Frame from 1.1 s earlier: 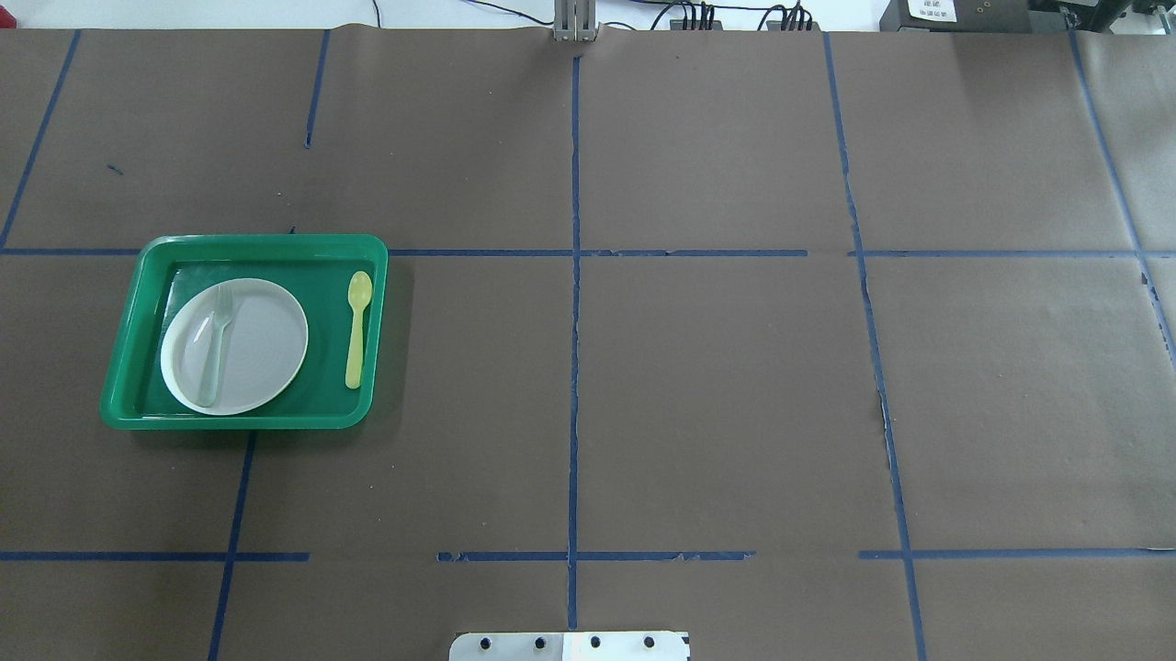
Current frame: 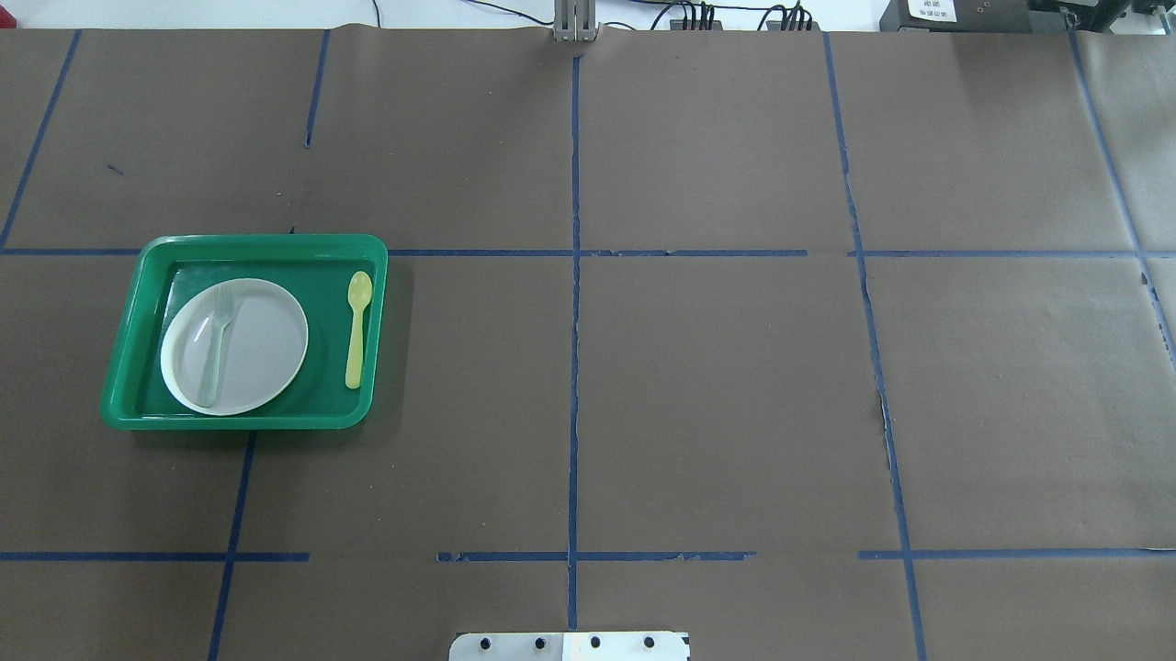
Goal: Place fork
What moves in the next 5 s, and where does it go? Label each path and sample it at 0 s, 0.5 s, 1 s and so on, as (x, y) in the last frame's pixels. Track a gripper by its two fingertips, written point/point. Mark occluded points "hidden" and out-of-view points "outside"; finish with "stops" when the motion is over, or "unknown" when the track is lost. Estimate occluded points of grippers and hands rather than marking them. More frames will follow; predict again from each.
pale plastic fork: (217, 347) (217, 347) (217, 347) (217, 347) (217, 347) (212, 342) (197, 326) (182, 309) (161, 303) (147, 320) (156, 329)
robot's left gripper: outside outside/(17, 297) (93, 309)/(162, 310) (177, 326)/(243, 324) (193, 345)/(250, 344) (197, 355)/(249, 354) (224, 362)/(237, 362) (217, 339)/(230, 338) (152, 317)/(165, 316) (137, 333)/(149, 332) (107, 333)/(161, 330)

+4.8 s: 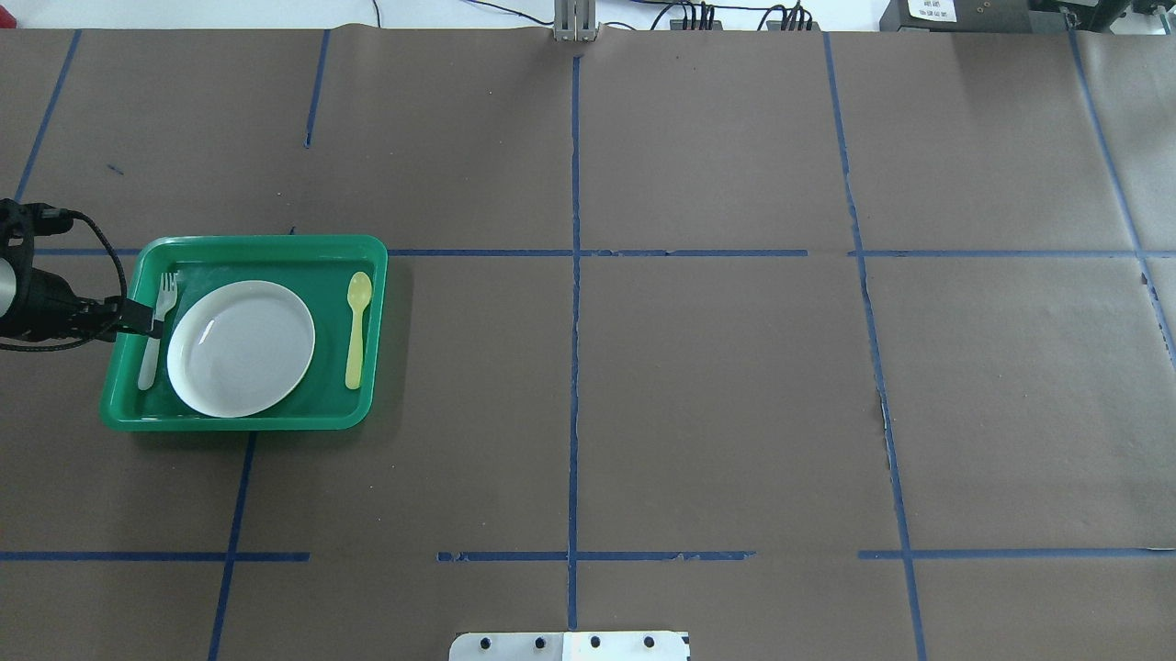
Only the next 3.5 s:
robot's left gripper: (121, 334)/(158, 332) (74, 339)/(137, 334) outside outside outside outside outside outside

